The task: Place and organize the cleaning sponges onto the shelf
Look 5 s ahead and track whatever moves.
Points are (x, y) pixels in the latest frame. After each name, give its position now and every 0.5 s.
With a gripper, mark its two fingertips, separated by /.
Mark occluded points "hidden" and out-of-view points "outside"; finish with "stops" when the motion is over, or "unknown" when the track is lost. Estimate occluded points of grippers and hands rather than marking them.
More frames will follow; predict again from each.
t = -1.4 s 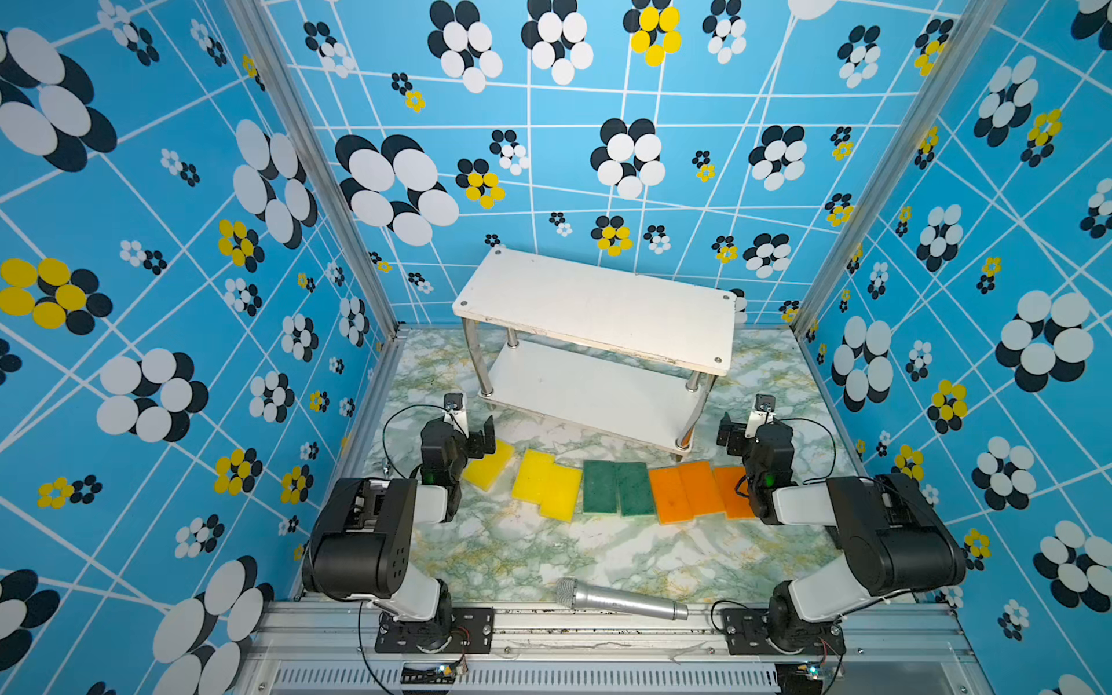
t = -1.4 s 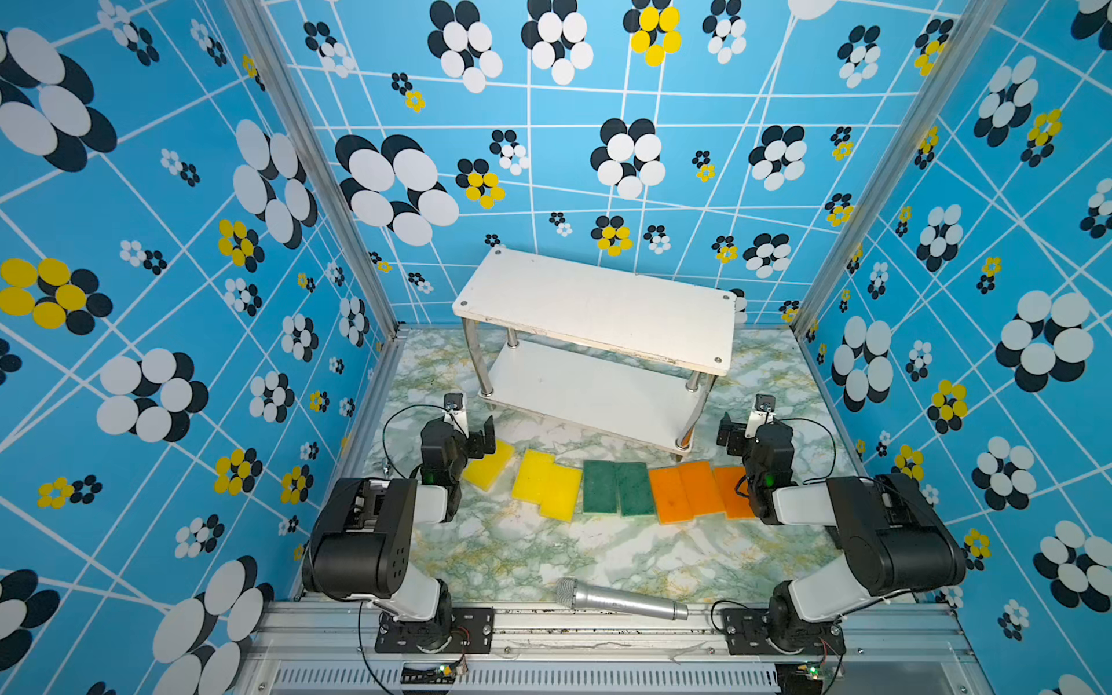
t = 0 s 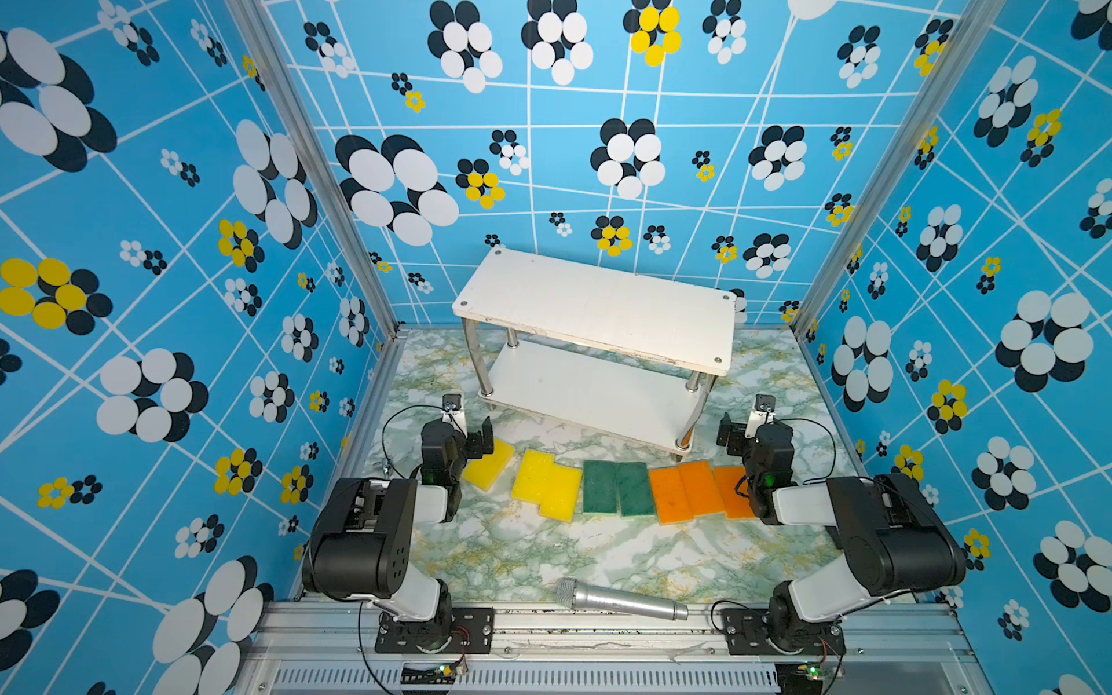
robot's left gripper: (448, 418)/(489, 419) (450, 417)/(490, 419) (451, 397)/(493, 401) (455, 417)/(497, 414) (457, 441)/(499, 433) (459, 455)/(501, 447) (459, 466)/(502, 462) (458, 464)/(501, 467) stops
robot's right gripper: (727, 414)/(771, 419) (727, 416)/(771, 421) (743, 393)/(790, 399) (730, 424)/(773, 432) (706, 430)/(747, 435) (709, 433)/(752, 439) (707, 438)/(750, 442) (706, 445)/(749, 450) (698, 451)/(740, 458) stops

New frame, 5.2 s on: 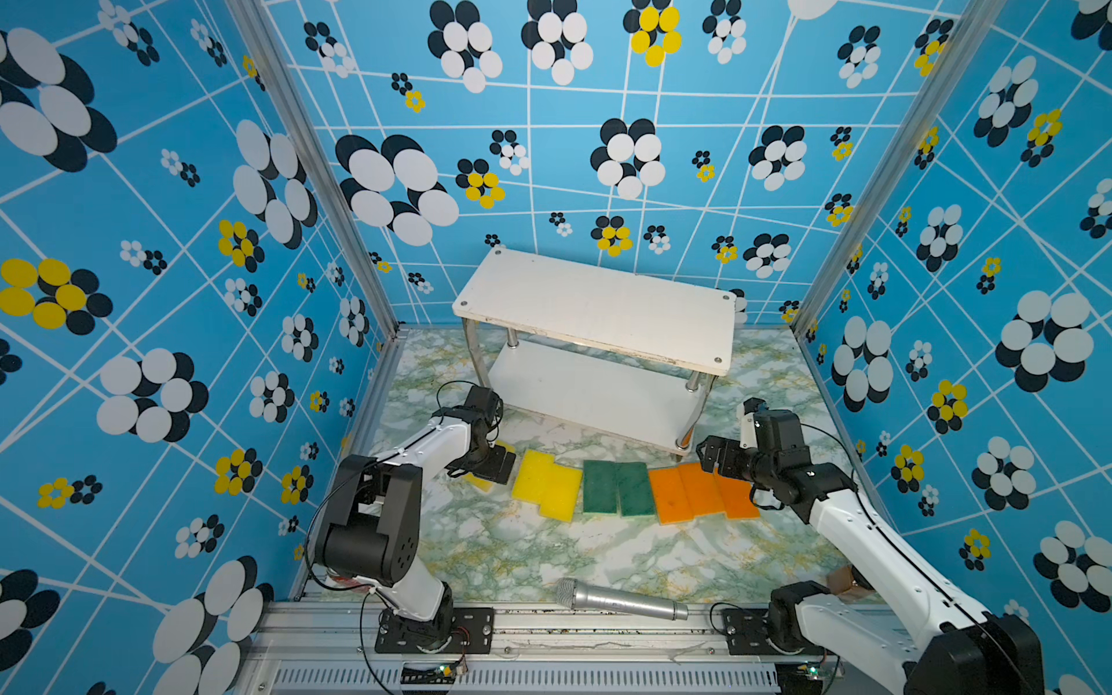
yellow sponge: (488, 466) (488, 466) (488, 466) (488, 464) (488, 462) (488, 462) (488, 462) (493, 455) (501, 442) (534, 420) (583, 414)
robot's left gripper: (465, 465)/(504, 476) (466, 470)/(505, 481) (469, 471)/(502, 480) (470, 473)/(496, 477) (471, 469)/(499, 472) (468, 471)/(500, 475) (469, 471)/(502, 475) (475, 472)/(499, 475) (478, 461)/(504, 464) (512, 430)/(538, 434) (565, 427)/(591, 434)

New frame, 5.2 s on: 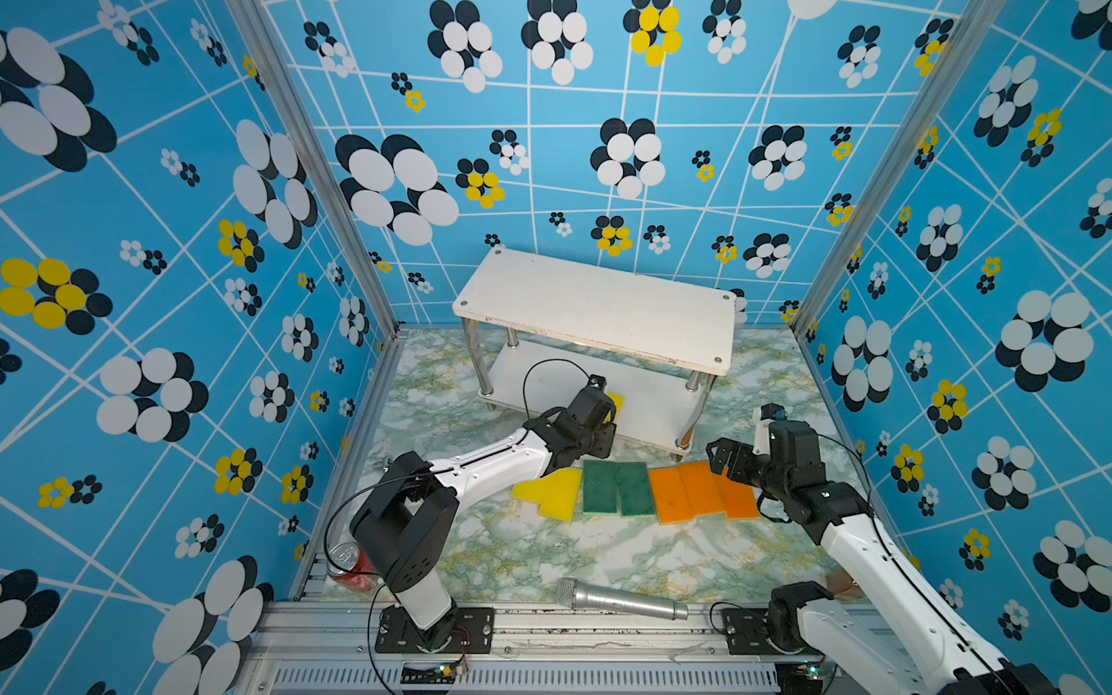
yellow sponge: (605, 415) (631, 409) (648, 405) (657, 405) (660, 411) stops
robot's left gripper: (584, 425)/(610, 433) (619, 411)/(645, 420) (627, 413)/(654, 421) (635, 412)/(664, 419) (640, 418)/(668, 425) (640, 422)/(669, 429) (639, 422)/(670, 430) (637, 424)/(670, 433) (634, 423)/(672, 434) (635, 419)/(673, 431) (642, 417)/(681, 432)

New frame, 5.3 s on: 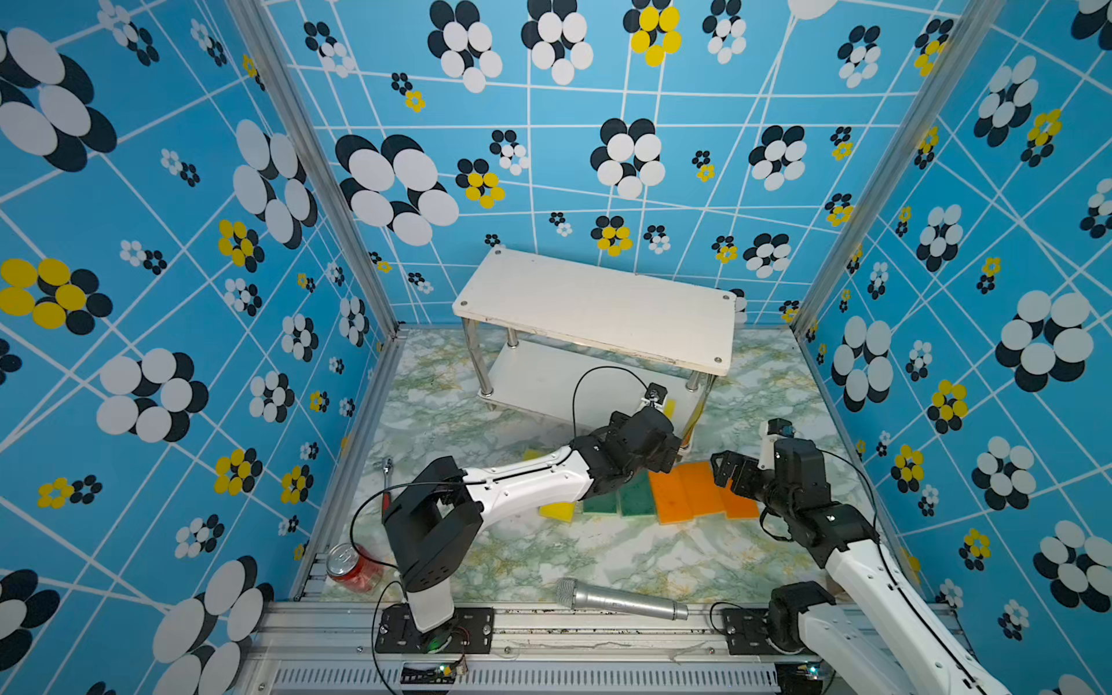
robot's left gripper: (635, 421)/(674, 438) (576, 454)/(620, 472) (526, 494)/(570, 497) (535, 498)/(577, 495) (515, 492)/(556, 484) (493, 484)/(536, 477) (488, 480)/(532, 482) (491, 485)/(533, 488) stops

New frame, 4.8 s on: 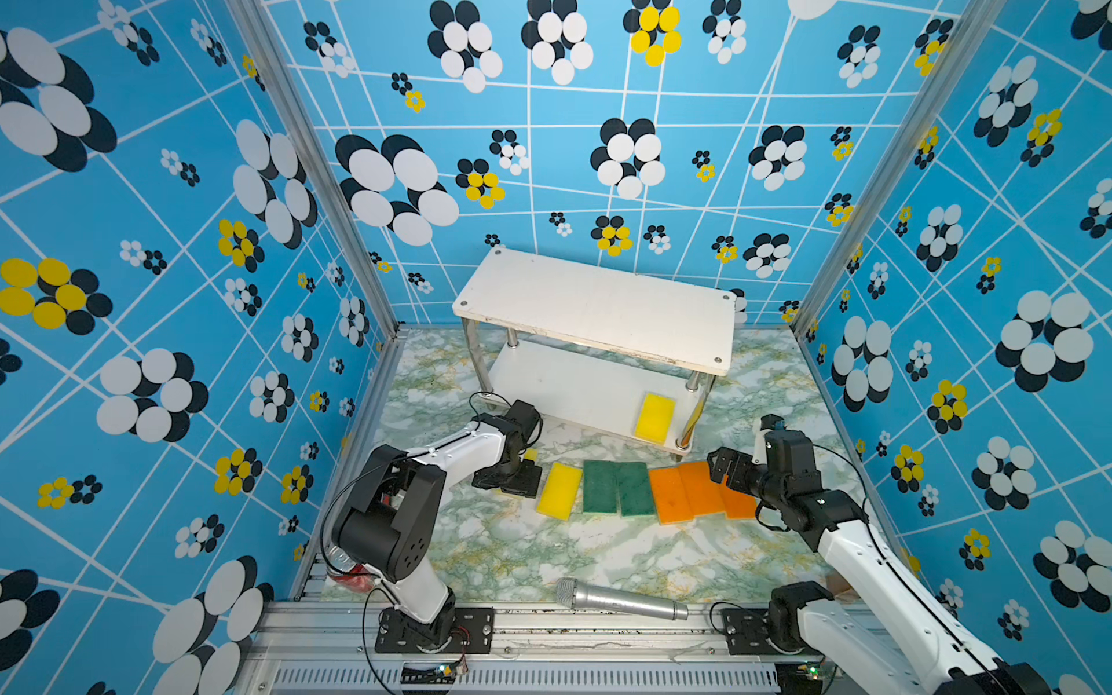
yellow sponge: (520, 471) (520, 471) (529, 460) (561, 425) (603, 403) (619, 402) (619, 406) hidden hidden hidden hidden
robot's left gripper: (492, 486)/(530, 493) (495, 485)/(525, 491) (500, 476)/(528, 482) (543, 439)/(571, 446) (584, 414)/(612, 421) (595, 413)/(622, 421) stops

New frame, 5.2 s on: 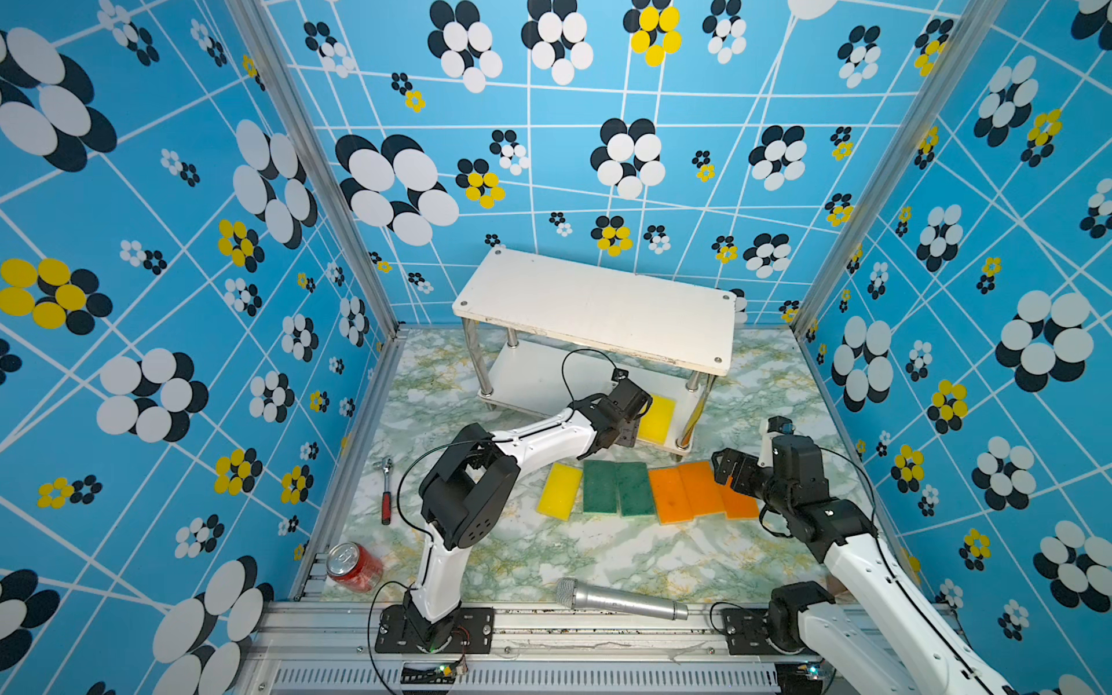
robot's left gripper: (597, 417)/(628, 425) (595, 417)/(629, 426) (593, 417)/(629, 425) (597, 412)/(632, 422) (586, 408)/(625, 420) (549, 455)/(592, 472) (536, 484)/(579, 494) (530, 495)/(573, 501) (531, 500)/(574, 507) (536, 497)/(576, 504) (543, 499)/(579, 509)

